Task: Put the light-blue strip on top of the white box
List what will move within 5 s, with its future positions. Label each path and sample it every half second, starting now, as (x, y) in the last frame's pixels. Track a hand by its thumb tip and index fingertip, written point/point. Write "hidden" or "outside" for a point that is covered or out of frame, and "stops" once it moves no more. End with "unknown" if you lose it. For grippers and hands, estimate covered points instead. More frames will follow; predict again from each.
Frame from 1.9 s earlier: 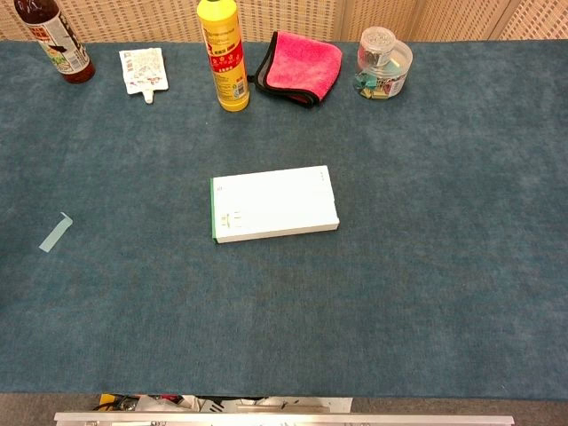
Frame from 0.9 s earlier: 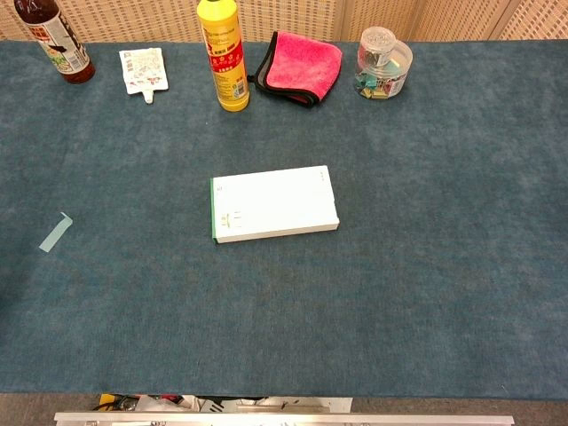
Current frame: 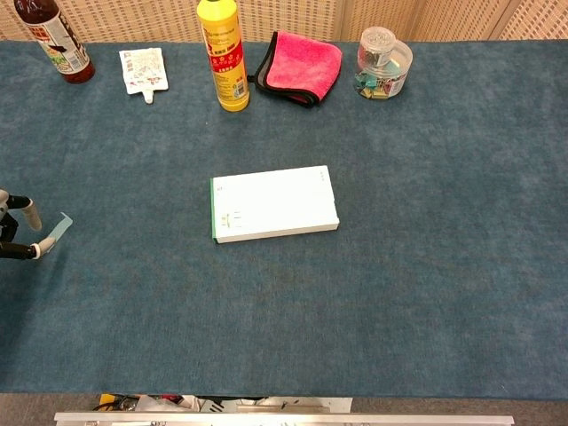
light-blue strip: (56, 233) (56, 233) (56, 233) (52, 232) (56, 231) (58, 232) (64, 224) (97, 195) (160, 178) (212, 193) (231, 200)
left hand: (54, 239)/(38, 228) (62, 239)/(44, 230) (58, 243)/(45, 230) (54, 244)/(44, 230) (64, 240)/(49, 230) (61, 237)/(50, 233) (63, 227)/(59, 224) (94, 197)/(94, 192) (154, 178)/(157, 172) (208, 192)/(214, 188) (229, 199)/(237, 194)

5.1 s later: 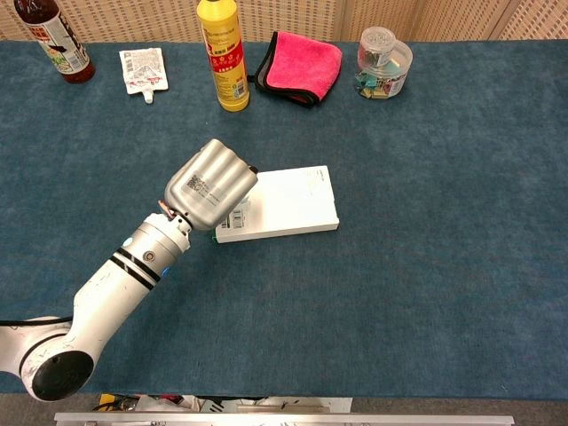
light-blue strip: (233, 201) hidden (250, 207) stops
left hand: (232, 200)/(240, 194) (243, 205)/(251, 200) (249, 208)/(258, 203) (250, 209)/(263, 201) (240, 210)/(260, 197) (212, 192)/(233, 168) (157, 159)/(177, 122) (67, 133)/(83, 97) (19, 152)/(25, 115) outside outside
right hand: outside outside outside outside outside outside (566, 111)/(554, 118) (449, 106)/(392, 125) (377, 140)/(333, 157) (327, 166)/(293, 183) (301, 186)/(275, 202)

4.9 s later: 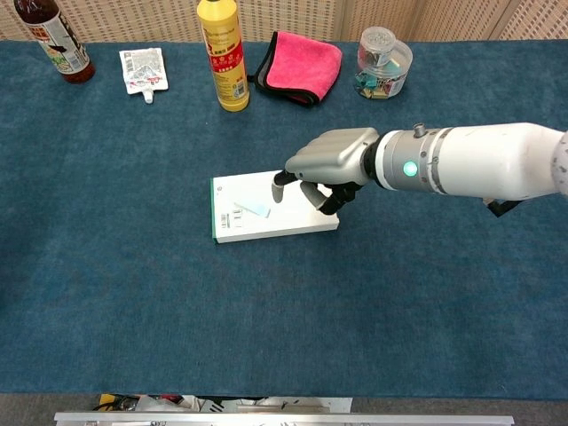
right hand: (304, 185)/(278, 201) (286, 191)/(263, 206) (292, 195)/(271, 211) (290, 195)/(268, 211) (287, 198)/(266, 214) (284, 201)/(264, 217) (280, 200)/(260, 215) (283, 201)/(263, 217) (290, 199)/(269, 215) (294, 200)/(274, 215) (329, 165)/(300, 178)

